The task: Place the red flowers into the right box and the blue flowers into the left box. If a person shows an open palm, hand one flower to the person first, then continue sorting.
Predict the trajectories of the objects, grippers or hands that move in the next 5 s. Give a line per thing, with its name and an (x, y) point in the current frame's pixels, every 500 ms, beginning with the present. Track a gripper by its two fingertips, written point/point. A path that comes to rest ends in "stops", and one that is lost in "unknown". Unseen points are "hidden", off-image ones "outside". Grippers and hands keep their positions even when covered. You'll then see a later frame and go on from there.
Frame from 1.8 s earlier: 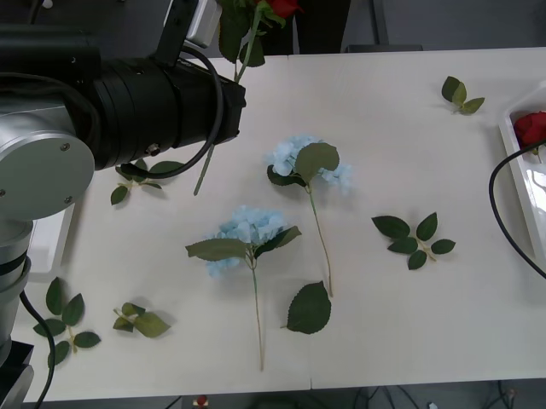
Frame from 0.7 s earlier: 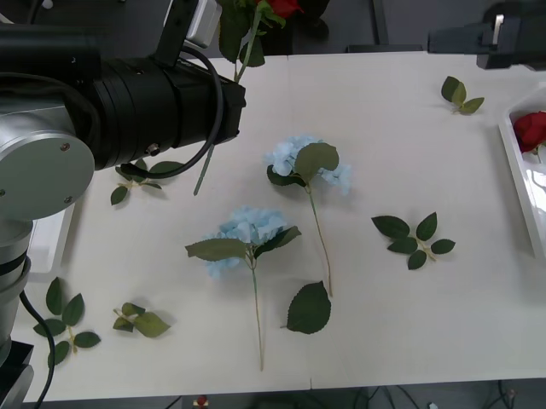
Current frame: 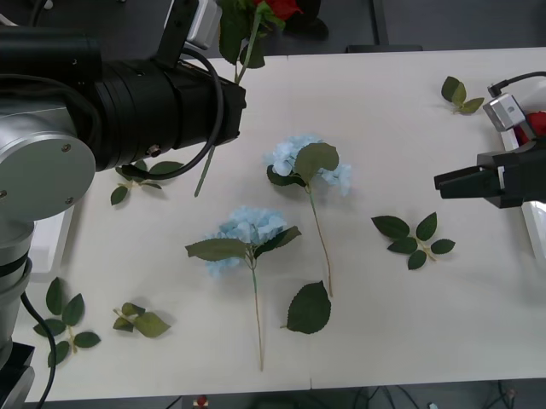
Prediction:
red rose: (246, 63) (281, 21) (338, 36) (340, 39) (340, 40) (337, 41) (334, 43) (343, 66) (352, 89) (504, 104) hidden
left gripper: (235, 97)/(238, 104) (282, 55)/(285, 61) (346, 63)/(350, 69) (352, 67)/(355, 73) (351, 68)/(354, 74) (350, 68)/(354, 73) (350, 68)/(354, 72) (346, 76)/(369, 59) (341, 84)/(383, 45) (299, 111)/(329, 88) (244, 220)/(263, 212)
right gripper: (434, 181)/(441, 190) (405, 196)/(412, 204) (379, 171)/(381, 174) (367, 161)/(369, 164) (340, 157)/(343, 159) (332, 157)/(334, 159) (325, 157)/(326, 159) (345, 160)/(346, 163) (365, 163)/(365, 166) outside outside

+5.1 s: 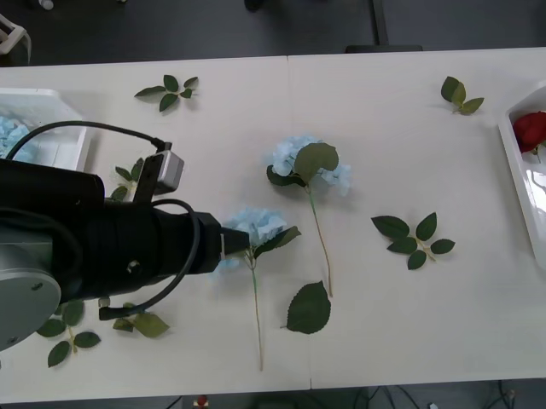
blue hydrangea: (248, 264) (248, 264) (248, 264) (249, 264) (253, 263) (216, 221) (111, 121) (18, 119) (1, 149) (9, 158) (17, 162)
left gripper: (232, 245)/(249, 240) (232, 277)/(254, 286) (239, 279)/(272, 289) (243, 280)/(282, 284) (253, 281)/(265, 283) (213, 240)/(219, 242) (104, 141)/(109, 145) outside outside outside (0, 145)/(30, 141)
right gripper: outside outside outside outside (497, 185)/(515, 184) (462, 193)/(482, 190) (414, 205)/(437, 202) (358, 213)/(389, 210) (320, 213)/(354, 211) (310, 213)/(337, 212) (307, 214)/(322, 213)

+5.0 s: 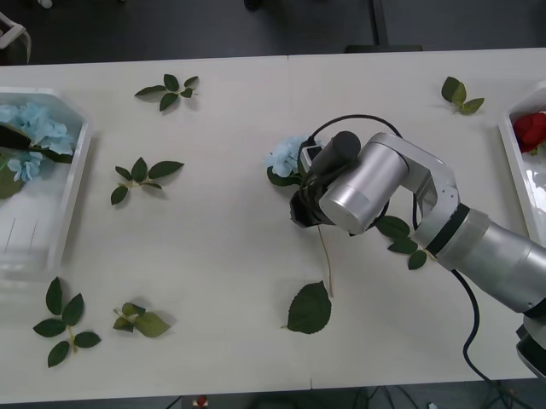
blue hydrangea: (310, 189) (310, 189) (322, 136) (307, 73) (295, 36) (288, 38) (288, 38) (253, 46) (164, 67) (76, 88) hidden
left gripper: (0, 145)/(30, 141) (56, 151)/(86, 171) (131, 155)/(155, 189) (184, 175)/(205, 205) (238, 168)/(260, 189) (280, 140)/(307, 148) (300, 138)/(316, 143) (267, 148)/(270, 151) (167, 172)/(170, 175) (67, 196)/(69, 200) outside
right gripper: (307, 214)/(322, 213) (314, 213)/(319, 213) (322, 158)/(327, 160) (301, 99)/(302, 103) (284, 65)/(284, 69) (278, 66)/(278, 71) (278, 66)/(278, 70) (295, 71)/(295, 82) (336, 84)/(338, 112) (378, 98)/(381, 141) (400, 109)/(408, 157)

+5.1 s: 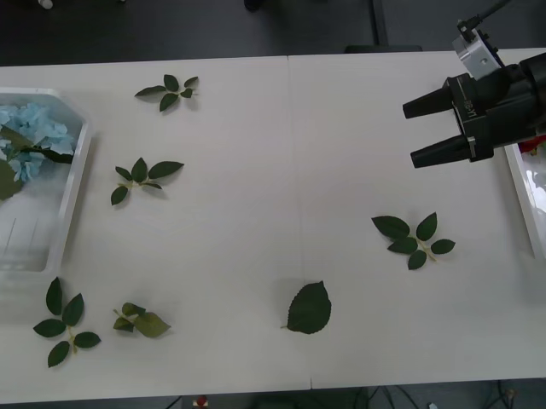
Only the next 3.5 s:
left gripper: outside outside outside outside (0, 177)/(6, 227) (110, 181)/(135, 238) (128, 170)/(147, 233) (142, 161)/(157, 229)

